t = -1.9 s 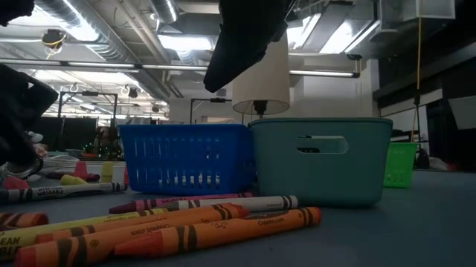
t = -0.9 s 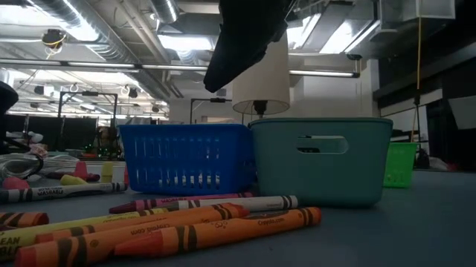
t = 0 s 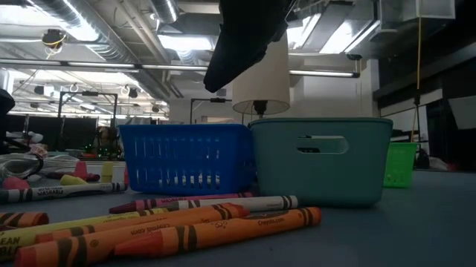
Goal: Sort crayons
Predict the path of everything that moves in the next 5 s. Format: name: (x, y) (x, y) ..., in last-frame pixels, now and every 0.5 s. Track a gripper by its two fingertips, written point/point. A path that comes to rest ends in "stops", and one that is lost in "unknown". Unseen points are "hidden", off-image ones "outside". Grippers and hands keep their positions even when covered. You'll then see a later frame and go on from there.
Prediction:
orange crayon: (7, 220) (9, 221) (32, 178) (56, 136) (147, 96) (229, 74) hidden hidden hidden hidden hidden
robot's left gripper: outside outside outside outside (138, 92)/(138, 91) (250, 82)/(250, 82) (260, 104)/(262, 103) (262, 98)/(267, 93) outside outside outside
robot's right gripper: (209, 81)/(210, 86) (209, 82)/(210, 86) (211, 83)/(213, 87) (250, 48)/(247, 56) (333, 4)/(322, 10) (386, 26)/(372, 26) (408, 63)/(394, 64) (402, 88)/(388, 91) (409, 92)/(392, 95) (409, 87)/(392, 91) (420, 80)/(399, 88)

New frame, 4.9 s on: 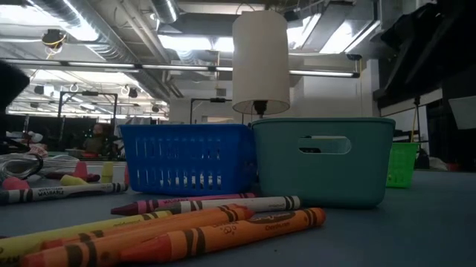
red crayon: hidden hidden hidden (7, 117) (130, 87) (245, 75) hidden hidden hidden hidden hidden
orange crayon: (138, 240) (138, 240) (139, 242) (152, 247) stops
orange crayon: (139, 228) (139, 228) (141, 230) (150, 234) stops
robot's left gripper: outside outside outside outside (104, 79)/(101, 77) (255, 84)/(255, 83) (282, 70)/(282, 69) (280, 76)/(284, 66) (280, 77)/(284, 66) (278, 60)/(278, 49) (271, 46)/(269, 33)
robot's right gripper: (411, 86)/(393, 91) (437, 7)/(401, 34) outside/(395, 8) outside/(395, 8) outside/(396, 9) outside/(396, 10) outside/(395, 10) outside/(395, 8) outside/(421, 23) outside/(389, 49) (382, 76)/(324, 86)

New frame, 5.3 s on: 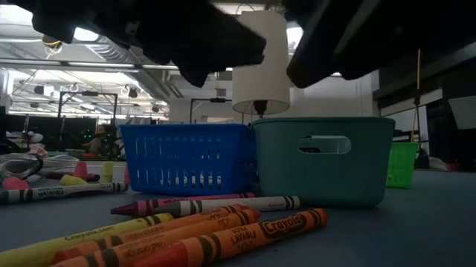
orange crayon: (232, 241) (232, 241) (235, 240) (240, 241) (255, 245) (264, 248) stops
yellow crayon: (78, 243) (78, 243) (76, 242) (72, 239) (62, 234) (57, 231) stops
orange crayon: (152, 247) (152, 247) (148, 246) (144, 244) (140, 242) stops
orange crayon: (150, 234) (150, 234) (148, 234) (145, 232) (140, 230) stops
robot's left gripper: (268, 59)/(266, 48) (204, 28)/(199, 20) (186, 7)/outside (185, 7)/outside (183, 12)/(173, 1) (183, 12)/(173, 1) (183, 12)/(173, 1) (177, 7)/outside (174, 4)/outside stops
robot's right gripper: (341, 63)/(301, 74) (329, 98)/(295, 104) (348, 185)/(308, 172) (339, 226)/(301, 205) (375, 239)/(337, 225) (359, 229)/(354, 228) (361, 230)/(355, 228) (361, 230)/(355, 228) (361, 231)/(355, 229) (373, 241)/(339, 229) (389, 246)/(328, 225)

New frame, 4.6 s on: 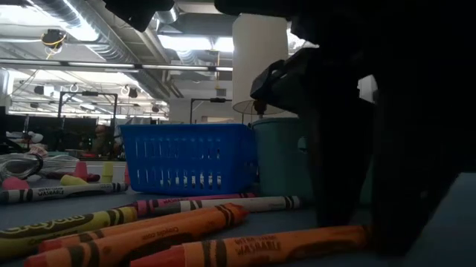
orange crayon: (261, 248) (262, 249) (260, 248) (257, 246) (254, 243) (286, 109) (253, 59) (243, 97) (244, 107) (245, 108) hidden
robot's left gripper: (174, 5)/outside (174, 5)/outside (174, 5)/outside (174, 5)/outside (174, 5)/outside (174, 5)/outside (174, 5)/outside (174, 5)/outside (174, 5)/outside (167, 19)/(157, 7) (144, 14)/outside
robot's right gripper: (382, 244)/(334, 227) (386, 244)/(330, 225) (360, 234)/(348, 229) (356, 230)/(351, 229) (357, 229)/(352, 227) (364, 106)/(359, 107) (298, 55)/(296, 56) (269, 89)/(269, 89) (267, 99)/(267, 99) stops

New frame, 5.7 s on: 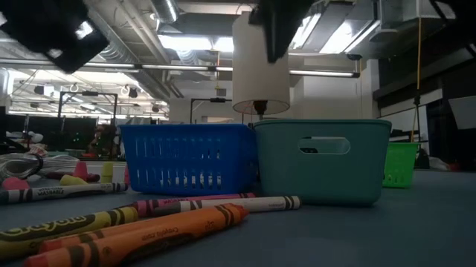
robot's left gripper: (78, 51)/(51, 28) (67, 120)/(49, 107) (104, 176)/(98, 173) (95, 190)/(91, 188) (108, 171)/(108, 165) (70, 184)/(70, 179) (89, 175)/(90, 169) (81, 200)/(82, 196) (68, 206)/(67, 205) stops
robot's right gripper: (280, 54)/(274, 58) outside (371, 22)/(354, 30) (384, 59)/(365, 65) (386, 75)/(367, 81) (380, 69)/(362, 77) stops

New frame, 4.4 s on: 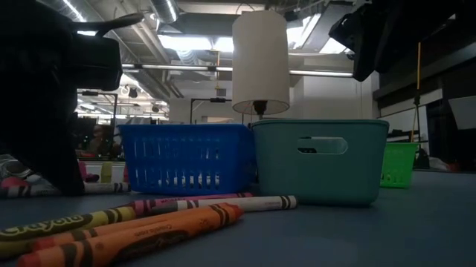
gray crayon: (61, 190) (62, 190) (36, 178) (107, 131) (178, 85) hidden hidden hidden hidden hidden hidden
robot's left gripper: (71, 205)/(70, 205) (69, 205)/(69, 205) (15, 189)/(14, 188) (6, 95)/(4, 93) (204, 53)/(204, 52) (229, 86)/(231, 79) (231, 75)/(233, 66) (173, 90)/(172, 87) (127, 131)/(121, 131) (102, 159)/(91, 161) (87, 168)/(75, 171)

